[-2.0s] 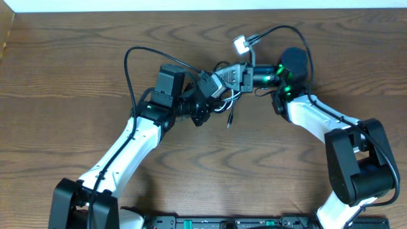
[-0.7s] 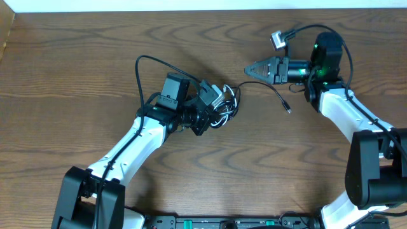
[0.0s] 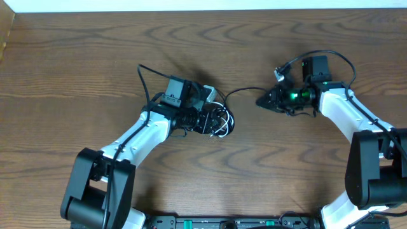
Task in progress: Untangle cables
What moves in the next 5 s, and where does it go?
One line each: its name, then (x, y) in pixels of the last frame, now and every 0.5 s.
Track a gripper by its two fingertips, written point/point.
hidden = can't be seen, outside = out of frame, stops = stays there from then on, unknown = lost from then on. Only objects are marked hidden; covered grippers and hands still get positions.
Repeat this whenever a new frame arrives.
black cable: (234, 113) (231, 112) (230, 111) (229, 111) (228, 100) (230, 92) (230, 96) (234, 98) (240, 100) (243, 98) (244, 105)
white cable: (219, 120) (215, 122) (214, 123) (213, 124) (215, 114) (217, 109) (221, 115) (231, 115) (240, 113) (245, 110) (242, 121)
robot's left gripper: (212, 120)/(220, 123) (211, 102)/(216, 103) (216, 99)/(221, 101) (213, 98)/(224, 101) (218, 95)/(219, 95) (221, 88)/(222, 88) (221, 91)/(222, 90) (235, 90)/(236, 89) (240, 93)/(241, 93) (232, 97)/(233, 96) (236, 102)/(236, 102)
robot's right gripper: (258, 103)/(258, 103) (269, 105)/(271, 106) (260, 106)/(264, 107) (254, 108)/(258, 108) (254, 108)/(258, 108) (246, 109)/(255, 108) (240, 110)/(251, 108) (239, 110)/(251, 108) (249, 106)/(253, 105) (259, 109)/(260, 109) (258, 117)/(258, 117)

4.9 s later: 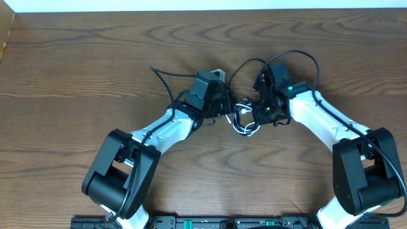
black cable: (245, 103) (240, 115) (236, 118) (234, 119) (232, 120) stops
white cable: (244, 119) (236, 128) (231, 129) (228, 131) (225, 133) stops
robot's left gripper: (234, 101)/(235, 101) (234, 108)/(234, 108) (231, 108)/(232, 108) (228, 108)/(229, 108) (229, 110)/(229, 110) (222, 112)/(223, 112) (230, 108)/(231, 108) stops
robot's right gripper: (258, 117)/(258, 117) (252, 116)/(262, 114) (240, 115)/(250, 112) (228, 119)/(234, 115) (250, 113)/(250, 113) (242, 115)/(248, 113) (228, 118)/(234, 115) (245, 113)/(245, 113) (231, 121)/(239, 116) (228, 122)/(235, 117) (228, 121)/(234, 117)

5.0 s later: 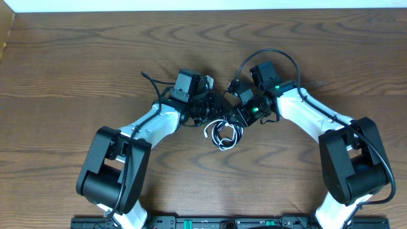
white cable: (225, 133) (219, 132) (226, 128) (232, 125) (231, 125) (231, 127) (232, 127) (233, 126) (233, 125) (234, 127) (233, 130)
robot's right gripper: (228, 121)/(234, 117) (225, 125)/(231, 120) (238, 117)/(245, 114) (238, 114)/(247, 110) (235, 115)/(244, 111) (236, 120)/(245, 116) (231, 115)/(240, 112) (232, 113)/(241, 109) (242, 108)/(250, 106) (254, 108)/(262, 106) (259, 108)/(259, 108)

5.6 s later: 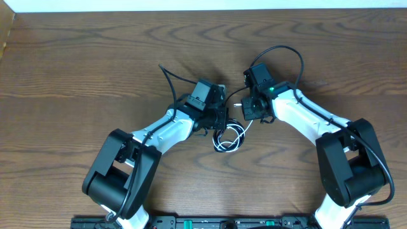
black cable: (233, 122) (233, 122) (232, 122) (232, 122) (232, 122) (235, 123) (245, 127) (239, 121) (227, 122) (214, 125) (212, 119)
white cable: (232, 134) (232, 134) (232, 134) (230, 133) (226, 134) (228, 136) (233, 139) (225, 129) (212, 128) (199, 130) (197, 120)
robot's left gripper: (226, 119)/(227, 119) (221, 119)/(232, 121) (210, 114)/(225, 115) (172, 117)/(173, 117) (154, 102)/(155, 101) (152, 102)/(153, 102) (156, 102)/(157, 101) (178, 94)/(180, 93) (188, 93)/(194, 94) (191, 94)/(198, 96) (189, 98)/(196, 92)
robot's right gripper: (253, 111)/(253, 111) (251, 112)/(251, 112) (251, 111)/(251, 111) (246, 105)/(255, 102) (227, 128)/(236, 122) (223, 158)/(228, 150) (215, 145)/(215, 145) (216, 123)/(216, 123) (213, 115)/(213, 115) (200, 125)/(200, 125) (198, 111)/(198, 111)

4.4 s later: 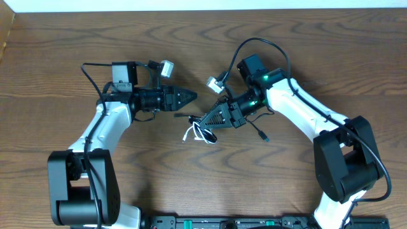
black cable: (215, 126) (212, 120) (212, 116) (215, 118) (218, 115) stops
white cable: (199, 132) (197, 122) (196, 117) (200, 119) (206, 116) (208, 114) (208, 114) (209, 115) stops
robot's left gripper: (190, 94)/(197, 96) (191, 98)/(199, 94) (195, 100)/(199, 92) (197, 103)/(199, 99) (197, 104)/(198, 103) (190, 106)/(194, 98) (194, 113)/(198, 97) (200, 120)/(203, 105) (201, 119)/(203, 107) (201, 119)/(203, 106) (201, 116)/(202, 109)
robot's right gripper: (200, 125)/(200, 125) (198, 114)/(198, 114) (198, 110)/(198, 110) (198, 109)/(198, 109) (203, 103)/(203, 103) stops

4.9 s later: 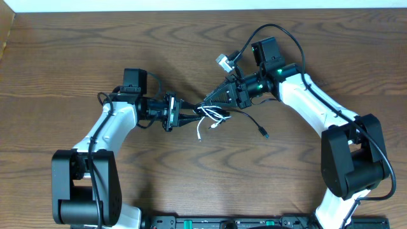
black cable: (221, 114) (221, 114) (222, 113) (215, 108) (207, 104) (203, 104) (200, 105) (199, 106) (197, 106) (198, 105) (202, 104)
white cable: (212, 116) (211, 115) (212, 114) (205, 112) (198, 110) (195, 111) (194, 111) (192, 112) (191, 113) (194, 113) (198, 113)
robot's left gripper: (201, 116)/(202, 109) (201, 117)/(202, 108) (202, 111)/(202, 107) (201, 103)/(201, 101) (187, 100)/(188, 99) (181, 99)/(182, 98) (182, 100)/(182, 99) (182, 101)/(182, 100) (180, 100)/(181, 100) (181, 100)/(182, 100) (190, 101)/(190, 100)
robot's right gripper: (206, 102)/(206, 102) (206, 102)/(206, 102) (206, 102)/(206, 102) (206, 102)/(206, 102) (210, 108)/(210, 107) (191, 101)/(198, 93) (187, 116)/(191, 107) (191, 114)/(192, 112) (187, 113)/(187, 113) (198, 104)/(200, 99) (185, 119)/(190, 109)

